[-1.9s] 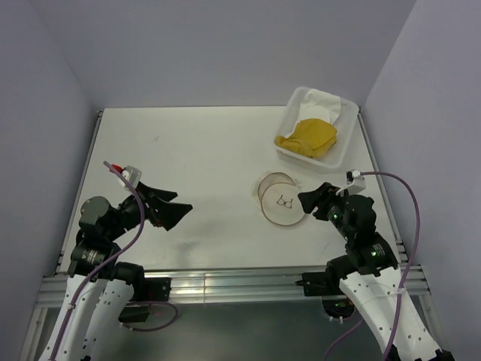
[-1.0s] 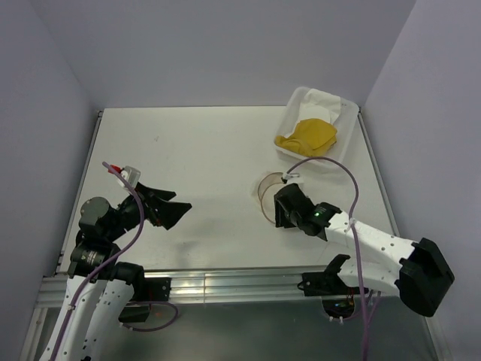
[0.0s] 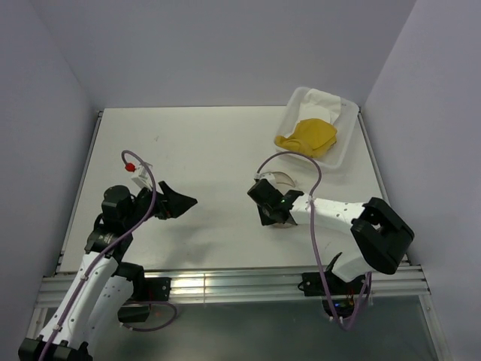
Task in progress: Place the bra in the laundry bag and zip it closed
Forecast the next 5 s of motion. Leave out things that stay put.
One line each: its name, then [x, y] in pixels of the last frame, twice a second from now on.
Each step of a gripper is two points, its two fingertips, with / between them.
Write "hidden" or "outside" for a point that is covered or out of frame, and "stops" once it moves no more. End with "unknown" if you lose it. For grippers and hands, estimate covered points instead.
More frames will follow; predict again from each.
round mesh laundry bag: [279, 199] [250, 199] [196, 201] [193, 199] [205, 187] [211, 184] stops
robot's left gripper: [183, 200]/[196, 200] [181, 201]/[192, 199] [142, 184]/[158, 183] [163, 201]/[179, 197] [161, 203]/[173, 198] [170, 202]/[181, 198] [171, 190]/[180, 187] [172, 181]/[180, 178] [174, 183]/[177, 182] [170, 177]/[170, 177] [171, 183]/[171, 183]
robot's right gripper: [267, 218]/[267, 218] [235, 209]/[235, 209] [193, 177]/[193, 177] [231, 195]/[231, 195] [241, 177]/[245, 179] [243, 180]/[255, 182] [239, 192]/[240, 192] [234, 200]/[235, 199] [234, 200]/[235, 200] [231, 200]/[237, 199] [227, 187]/[238, 186]

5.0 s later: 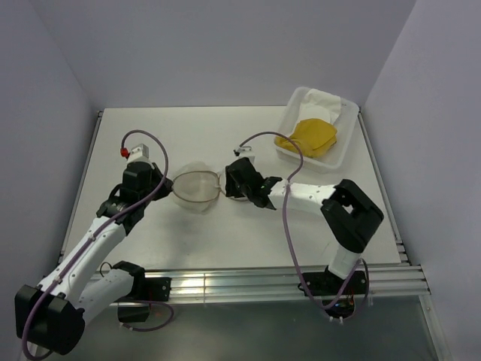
yellow bra: [309, 138] [309, 138] [309, 138] [309, 139] [304, 149] [289, 190] [277, 221] [279, 214] [281, 211] [283, 207] [273, 193]
robot's left gripper: [171, 182]/[171, 182] [168, 179]/[168, 179] [176, 180]/[179, 180] [181, 195]/[188, 196] [180, 195]/[187, 197] [180, 195]/[187, 197] [194, 202]/[204, 204] [214, 211]/[224, 214] [217, 212]/[227, 215] [222, 217]/[235, 222] [220, 199]/[235, 213]
robot's right gripper: [226, 188]/[237, 187] [218, 204]/[225, 202] [281, 144]/[285, 145] [296, 146]/[308, 147] [300, 148]/[300, 148] [295, 167]/[295, 167] [273, 232]/[287, 232] [282, 206]/[303, 209] [281, 206]/[297, 207] [283, 201]/[283, 201] [279, 169]/[279, 169]

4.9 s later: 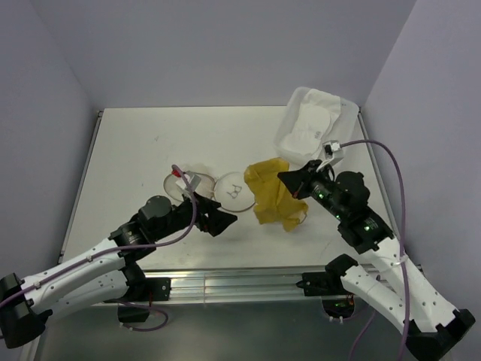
yellow bra: [274, 193] [267, 193] [258, 190] [251, 184] [248, 179] [242, 187] [234, 214] [233, 221] [235, 219] [243, 197] [248, 181]
robot's left gripper: [221, 204]/[236, 216] [235, 197]/[245, 218] [248, 199]/[258, 218] [254, 203]/[254, 203] [237, 189]/[237, 189] [237, 205]/[237, 205] [234, 211]/[234, 211] [232, 225]/[232, 225] [233, 219]/[233, 219] [208, 168]/[225, 181] [154, 171]/[169, 163]
robot's right gripper: [279, 173]/[279, 173] [272, 166]/[272, 166] [265, 165]/[265, 165] [269, 164]/[269, 164] [270, 187]/[270, 187] [260, 161]/[272, 157] [253, 187]/[262, 161] [240, 218]/[235, 189] [239, 226]/[236, 215] [238, 201]/[238, 201] [248, 175]/[248, 175]

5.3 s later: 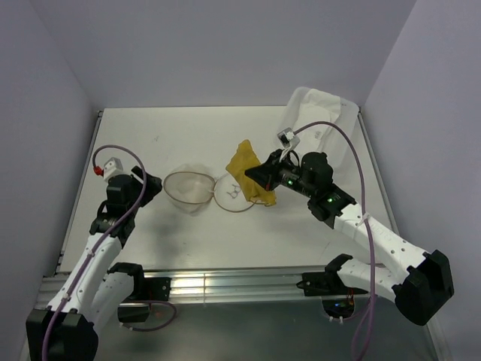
round mesh laundry bag: [213, 190] [213, 190] [213, 190] [213, 190] [210, 190] [210, 198] [214, 207] [223, 205] [233, 204] [238, 206] [225, 200]
yellow bra: [250, 174] [235, 175] [215, 179] [195, 180] [198, 186] [208, 198] [219, 210] [222, 209] [225, 208] [221, 204] [206, 194]
robot's left gripper: [145, 190]/[159, 179] [155, 184]/[165, 176] [159, 189]/[167, 183] [168, 184]/[168, 184] [177, 180]/[177, 180] [192, 183]/[192, 183] [209, 184]/[209, 184] [208, 209]/[208, 209] [213, 214]/[213, 214] [208, 207]/[208, 207] [199, 193]/[199, 193]
robot's right gripper: [246, 171]/[246, 171] [231, 170]/[231, 170] [203, 177]/[203, 177] [190, 178]/[190, 178] [185, 185]/[185, 185] [187, 195]/[187, 195] [204, 208]/[204, 208] [203, 189]/[203, 189] [215, 182]/[215, 182] [207, 190]/[229, 190] [231, 195]/[237, 194]

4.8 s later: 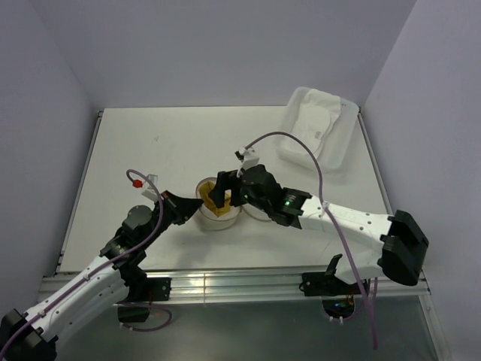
round mesh laundry bag: [233, 204] [212, 194] [188, 193] stops
yellow bra: [216, 200] [192, 184] [163, 187] [161, 185] stops
white bra: [312, 124] [312, 124] [312, 124] [312, 124] [312, 124] [313, 125] [301, 133] [259, 186] [252, 206] stops
robot's left gripper: [202, 200]/[202, 200] [173, 171]/[173, 171] [141, 186]/[157, 172] [172, 191]/[188, 194] [178, 198]/[193, 204] [178, 198]/[193, 204] [177, 197]/[192, 203] [179, 197]/[193, 202] [206, 200]/[224, 201] [217, 185]/[231, 183] [222, 183]/[233, 181]
robot's right gripper: [210, 193]/[231, 188] [246, 191]/[248, 191] [270, 168]/[272, 168] [308, 132]/[316, 136] [306, 138]/[319, 145] [316, 145]/[316, 145] [323, 101]/[323, 101] [279, 201]/[294, 206] [285, 203]/[297, 207] [278, 207]/[287, 208] [278, 206]/[288, 206]

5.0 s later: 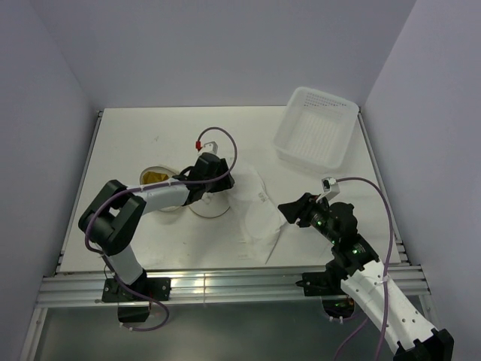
white bra: [253, 206] [253, 206] [253, 206] [254, 207] [256, 207] [250, 198] [242, 203] [239, 200] [240, 183] [238, 187] [238, 187]
robot's left gripper: [222, 183]/[233, 181] [224, 186]/[234, 184] [221, 179]/[236, 179] [226, 178]/[240, 178] [238, 176]/[238, 176] [247, 157]/[247, 157] [246, 164]/[246, 164] [232, 160]/[244, 171] [210, 191]/[222, 206] [227, 195]/[227, 195] [234, 178]/[234, 178]
robot's right gripper: [278, 206]/[288, 206] [278, 206]/[288, 206] [277, 207]/[287, 207] [277, 207]/[286, 207] [276, 203]/[289, 204] [269, 180]/[285, 169] [254, 176]/[265, 158] [252, 181]/[252, 181] [257, 159]/[257, 159] [257, 160]/[257, 160] [268, 181]/[268, 180]

